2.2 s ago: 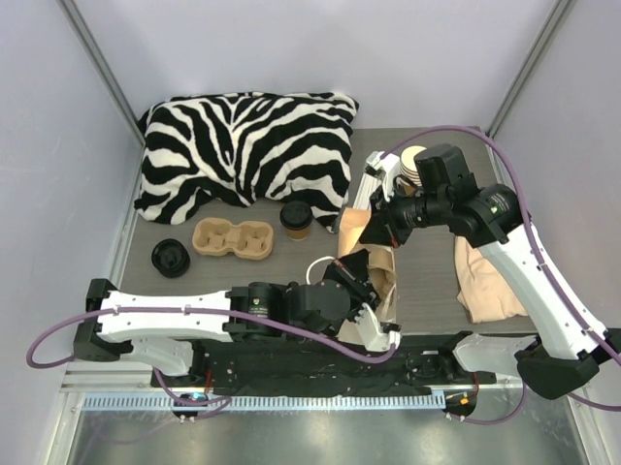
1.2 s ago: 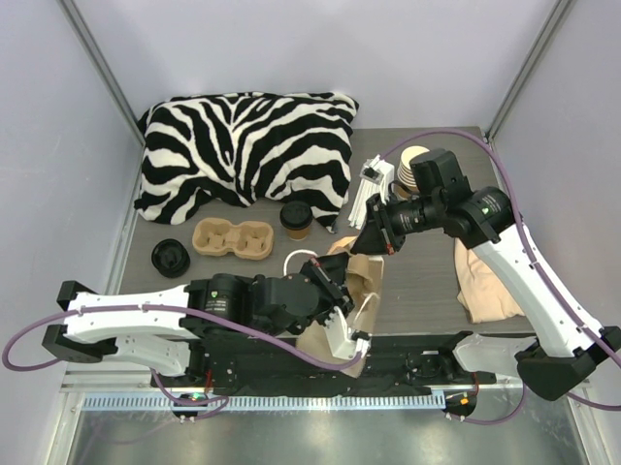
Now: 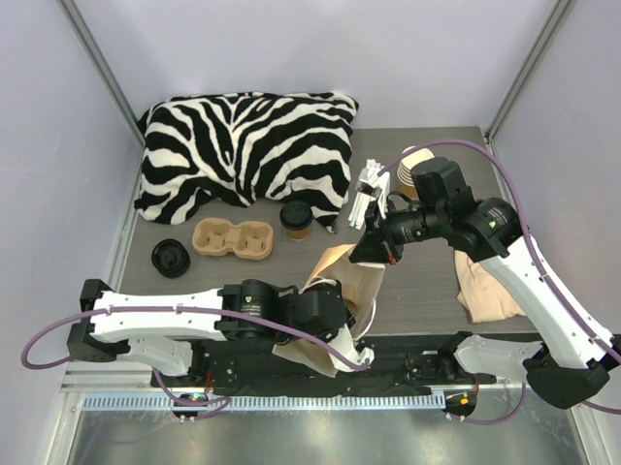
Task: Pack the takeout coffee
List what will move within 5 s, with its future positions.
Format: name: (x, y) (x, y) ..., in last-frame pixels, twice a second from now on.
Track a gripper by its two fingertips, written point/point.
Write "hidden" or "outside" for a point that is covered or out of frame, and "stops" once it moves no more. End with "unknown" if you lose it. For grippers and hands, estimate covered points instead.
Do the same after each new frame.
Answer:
brown paper bag: (334, 308) (333, 310) (335, 310) (338, 308) (335, 304) (342, 302) (344, 300) (344, 296) (344, 293) (359, 279) (357, 270)
cardboard cup carrier: (335, 311) (336, 313) (337, 313) (338, 313) (338, 313) (338, 311) (338, 309) (341, 306) (344, 303) (360, 269) (353, 265)
robot's left gripper: (337, 285)/(337, 286) (337, 293)/(337, 294) (342, 287)/(342, 287) (348, 273)/(341, 283) (348, 268)/(339, 284) (351, 261)/(341, 282) (348, 247)/(342, 282) (297, 184)/(321, 226) (269, 228)/(293, 255) (270, 232)/(293, 260) (274, 218)/(295, 232)
robot's right gripper: (351, 257)/(351, 256) (350, 264)/(350, 264) (348, 266)/(348, 266) (347, 265)/(347, 265) (347, 261)/(347, 261) (352, 258)/(352, 257) (356, 253)/(356, 253) (366, 251)/(366, 251) (371, 247)/(372, 247) (374, 229)/(374, 229) (371, 212)/(372, 212)

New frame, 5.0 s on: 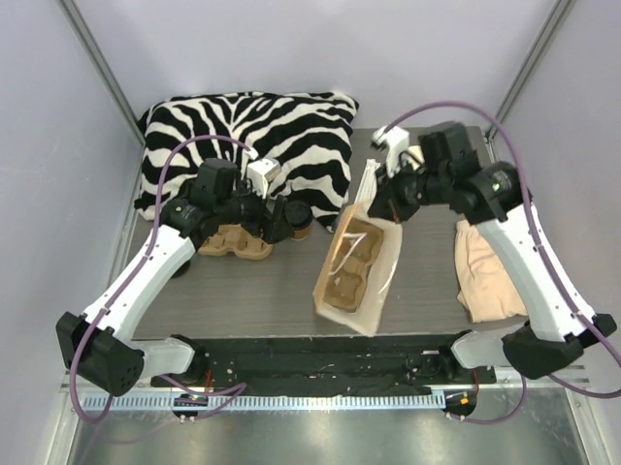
brown paper bag: (357, 269) (352, 279) (359, 283) stops
cardboard cup carrier: (353, 264) (355, 296) stops
robot's left gripper: (274, 218)/(295, 232) (276, 215)/(297, 229) (278, 212)/(300, 225) (276, 206)/(297, 219) (267, 206)/(291, 212) (263, 205)/(290, 212) (280, 205)/(306, 217) (284, 208)/(308, 222) (287, 208)/(309, 221) (290, 208)/(309, 222) (292, 209)/(310, 224)
robot's right gripper: (372, 212)/(372, 212) (385, 231)/(392, 229) (378, 209)/(395, 188) (377, 231)/(374, 193) (365, 232)/(362, 218) (373, 245)/(369, 221) (377, 248)/(379, 214) (378, 245)/(384, 212) (378, 245)/(385, 212) (379, 245)/(386, 210) (379, 243)/(392, 209)

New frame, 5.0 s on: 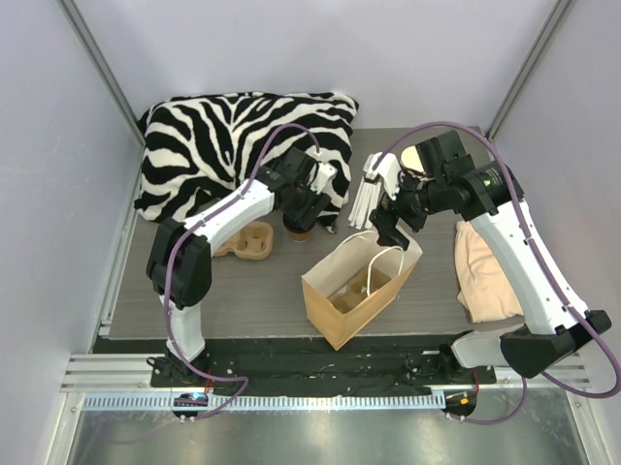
brown paper bag: (359, 283) (359, 283) (359, 283) (366, 274) (357, 276) (357, 277) (353, 279) (353, 279) (350, 281) (341, 285) (332, 289)
cardboard cup carrier: (357, 296) (357, 296) (357, 296) (354, 283) (343, 287) (346, 289) (348, 291) (348, 292) (345, 293) (334, 296) (328, 298)
coffee cup with black lid: (298, 222) (296, 220) (294, 177) (296, 182) (305, 197) (307, 192) (319, 234) (333, 261) hidden hidden hidden
robot's left gripper: (292, 209)/(310, 225) (286, 204)/(305, 219) (272, 159)/(292, 175) (273, 164)/(287, 190) (287, 176)/(295, 212) (287, 170)/(294, 210) (305, 213)/(300, 257) (321, 243)/(314, 283) (323, 260)/(314, 297) (324, 256)/(318, 291) (333, 253)/(333, 287)
robot's right gripper: (379, 242)/(393, 209) (386, 239)/(406, 210) (391, 239)/(403, 224) (388, 216)/(388, 216) (369, 223)/(369, 223) (372, 222)/(372, 222) (368, 223)/(368, 223) (369, 224)/(369, 223) (370, 228)/(370, 228) (370, 237)/(370, 237) (367, 245)/(368, 244)

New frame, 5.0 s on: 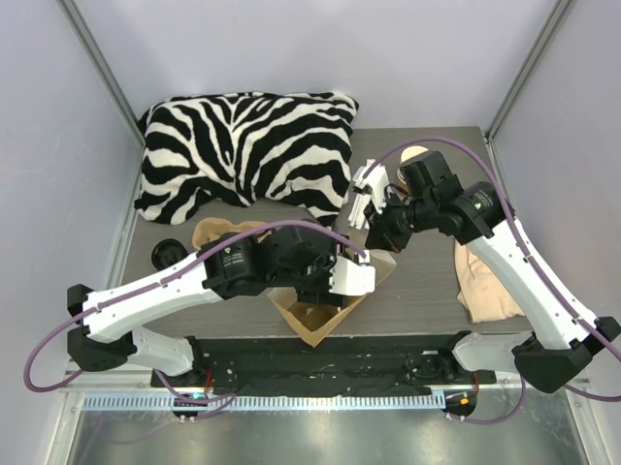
brown paper bag: (332, 289) (329, 288) (326, 288) (328, 289) (331, 288) (331, 288) (329, 285) (321, 265) (315, 255) (315, 274) (312, 284)
cardboard cup carrier: (328, 298) (326, 296) (325, 295) (327, 294) (328, 294) (328, 294) (327, 291) (321, 275) (316, 269) (312, 286) (310, 293)
robot's left gripper: (333, 252)/(332, 286) (334, 254)/(335, 288) (331, 247)/(334, 280) (335, 254)/(339, 286) (335, 266)/(334, 298) (335, 267)/(333, 299) (332, 265)/(329, 296) (324, 250)/(326, 281) (318, 237)/(325, 267) (318, 258)/(323, 288) (317, 260)/(320, 290)
robot's right gripper: (368, 244)/(368, 244) (358, 253)/(377, 225) (366, 273)/(381, 243) (370, 278)/(386, 247) (370, 250)/(386, 219) (354, 239)/(358, 205) (339, 238)/(338, 222) (341, 224)/(341, 224) (348, 226)/(348, 226) (345, 242)/(346, 242) (341, 252)/(341, 252)

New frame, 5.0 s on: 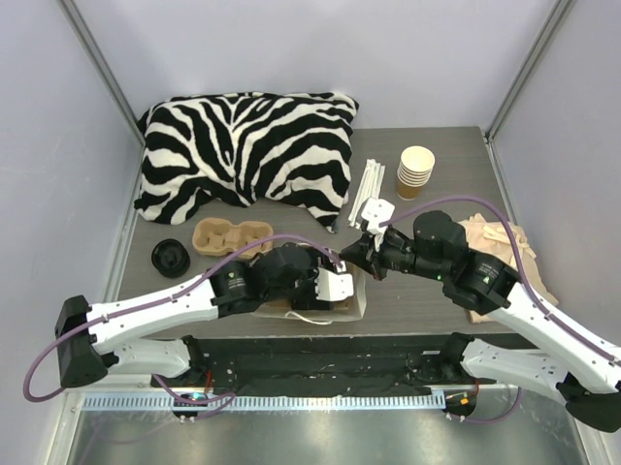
cardboard cup carrier: (310, 293) hidden hidden hidden hidden hidden hidden (311, 280) stops
robot's left gripper: (318, 261)/(321, 291) (315, 263)/(317, 293) (316, 270)/(317, 299) (317, 273)/(317, 303) (317, 271)/(317, 300) (317, 269)/(317, 299) (323, 266)/(323, 295) (322, 269)/(322, 298) (326, 269)/(325, 297) (326, 269)/(324, 297) (325, 275)/(321, 302)
robot's right gripper: (341, 252)/(341, 252) (344, 249)/(344, 249) (340, 260)/(346, 247) (334, 265)/(341, 250) (337, 252)/(337, 251) (340, 259)/(340, 258) (340, 256)/(341, 256) stops

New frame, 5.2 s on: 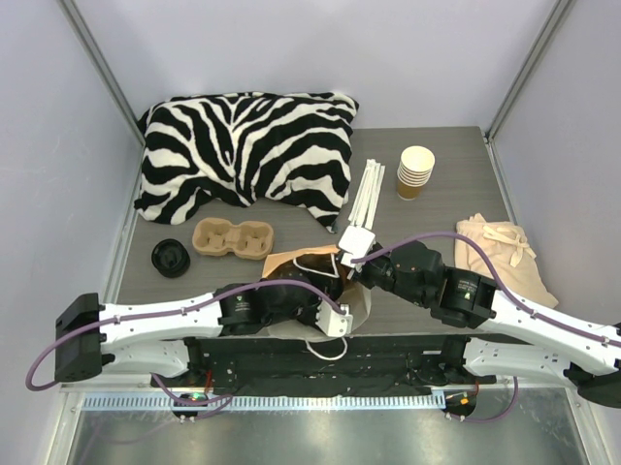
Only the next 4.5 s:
brown paper bag: (316, 293) (317, 290) (316, 287) (316, 271) (317, 254) (323, 244) stops
robot's left gripper: (326, 272)/(322, 300) (325, 267)/(322, 295) (326, 264)/(323, 292) (329, 257)/(323, 285) (330, 252)/(324, 279) (333, 245)/(326, 271) stops
robot's right gripper: (338, 253)/(338, 252) (338, 253)/(338, 253) (338, 252)/(338, 252) (339, 240)/(339, 239) (341, 228)/(341, 228) (345, 218)/(345, 218) (347, 216)/(347, 216) (348, 216)/(348, 216) (350, 213)/(350, 213) (351, 212)/(351, 212)

